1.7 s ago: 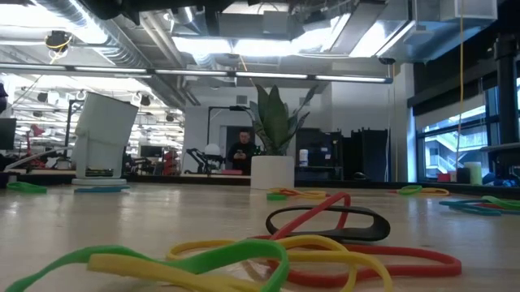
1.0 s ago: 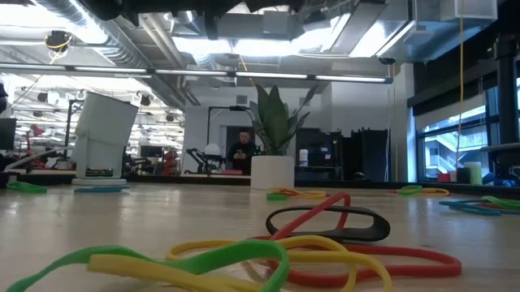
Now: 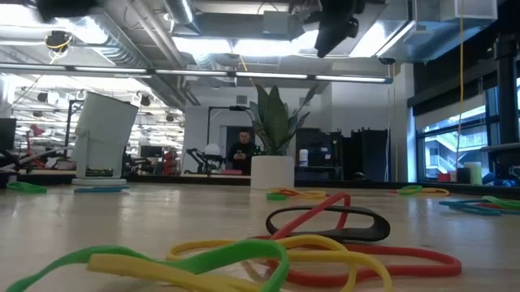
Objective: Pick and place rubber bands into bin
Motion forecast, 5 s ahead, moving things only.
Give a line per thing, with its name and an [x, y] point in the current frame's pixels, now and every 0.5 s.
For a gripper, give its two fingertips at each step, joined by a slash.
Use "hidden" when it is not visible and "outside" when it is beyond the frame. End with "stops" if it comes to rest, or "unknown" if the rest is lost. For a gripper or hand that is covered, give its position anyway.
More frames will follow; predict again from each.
robot's left gripper: [83, 11]/[83, 10] outside outside outside outside [66, 14]/[63, 0] [154, 44]/[153, 41] [164, 51]/[163, 49] stops
robot's right gripper: [319, 50]/[321, 58] [327, 25]/[331, 34] outside outside [376, 64]/[371, 74] [466, 119]/[458, 120] [503, 130]/[494, 132] [414, 90]/[405, 92] [335, 149]/[326, 151] [362, 179]/[328, 179] [373, 210]/[340, 207]

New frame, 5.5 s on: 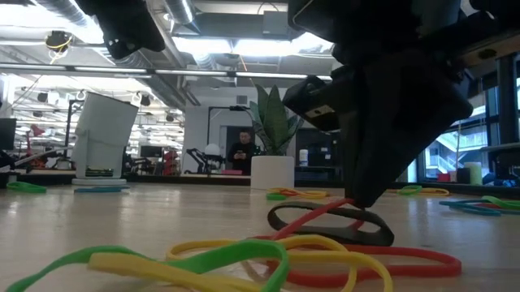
red rubber band: [356, 247] [323, 146] [278, 16] hidden hidden hidden hidden hidden hidden hidden hidden
black wristband: [331, 225] [315, 191] [314, 213] [315, 216] stops
robot's left gripper: [163, 49]/[163, 46] [163, 49]/[162, 46] [165, 47]/[164, 44] [169, 30]/[169, 30] [136, 40]/[136, 40] [132, 39]/[132, 39] [132, 40]/[132, 40] [131, 39]/[131, 39] [119, 34]/[119, 34] [127, 63]/[127, 63] [211, 84]/[211, 84]
robot's right gripper: [358, 209]/[356, 209] [330, 22]/[330, 22] outside outside outside outside outside outside outside [232, 50]/[232, 51] [402, 52]/[401, 52]

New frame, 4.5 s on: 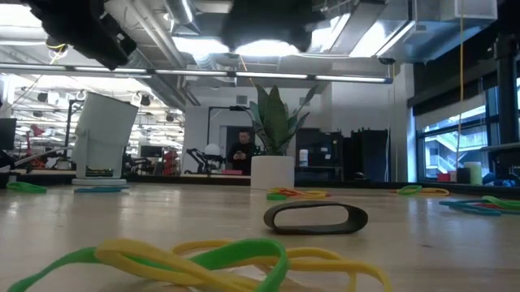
green rubber band: [276, 196] [276, 196] [276, 196] [276, 196] [276, 196] [272, 196] [268, 195] [268, 195] [268, 195] [265, 194] [269, 194]
robot's left gripper: [127, 63]/[127, 63] [211, 84]/[211, 84] [276, 120]/[276, 120] [268, 173]/[272, 173] [282, 180]/[283, 181] [277, 191]/[278, 193] [290, 165]/[290, 165] [282, 169]/[283, 170] [274, 186]/[274, 189] [274, 191]/[274, 191] [285, 134]/[285, 134]
robot's right gripper: [232, 50]/[232, 51] [402, 52]/[401, 52] [457, 81]/[456, 81] [456, 80]/[455, 80] [439, 85]/[439, 86] [438, 81]/[437, 81] stops

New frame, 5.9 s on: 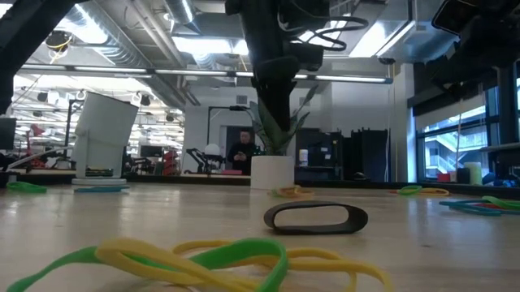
yellow rubber band: [292, 191] [292, 193] [292, 193] [292, 193] [292, 193] [292, 193] [291, 192] [293, 189] [297, 180] [301, 156] hidden
robot's left gripper: [285, 130]/[286, 130] [282, 156]/[283, 158] [280, 185]/[282, 189] [288, 153]/[288, 153] [283, 172]/[283, 173] [279, 187]/[278, 189] [278, 189]/[278, 189] [271, 188]/[271, 188] [278, 165]/[278, 165] [288, 104]/[288, 104] [273, 25]/[273, 25]
robot's right gripper: [436, 82]/[436, 82] [436, 82]/[436, 82] [435, 81]/[435, 82] [435, 81]/[435, 82] [435, 80]/[434, 80] [429, 78]/[429, 79] stops

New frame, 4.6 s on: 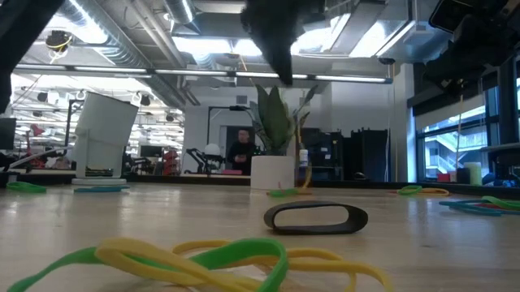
robot's left gripper: [288, 85]/[288, 85] [258, 15]/[258, 15] outside outside outside outside outside [126, 32]/[133, 17] [212, 75]/[215, 70] [226, 99]/[227, 97] [226, 107]/[227, 107]
robot's right gripper: [426, 79]/[426, 80] [426, 79]/[426, 79] [426, 79]/[426, 79] [426, 79]/[426, 80] [410, 45]/[410, 46] [404, 67]/[404, 68] [403, 80]/[403, 81] [380, 92]/[380, 92] [373, 97]/[377, 103] [403, 159]/[415, 159] [409, 189]/[423, 188]

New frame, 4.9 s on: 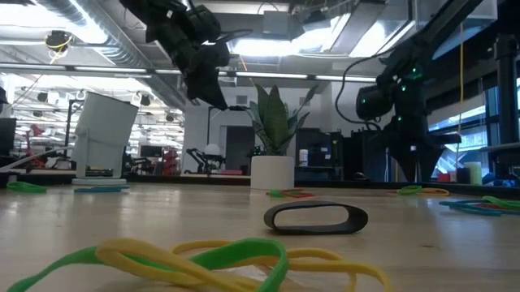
green rubber band: [409, 190] [408, 191] [401, 151] [393, 111] [350, 29] [350, 28] [323, 34] [256, 35] [77, 18] hidden hidden
robot's left gripper: [225, 108]/[225, 107] [227, 107]/[227, 106] [238, 98]/[238, 97] [283, 49]/[285, 44] [337, 36]/[350, 10] [366, 25]/[373, 11] [365, 27]/[365, 26] [275, 46]/[275, 46] [13, 13]/[13, 13] outside outside
robot's right gripper: [409, 186]/[423, 185] [416, 192]/[416, 192] [414, 148]/[415, 148] [383, 104]/[383, 104] [342, 14]/[342, 15] [340, 10]/[340, 10] [342, 11]/[341, 17] [352, 34]/[350, 46] [347, 41]/[346, 50] [336, 25]/[338, 38] [349, 14]/[349, 19]

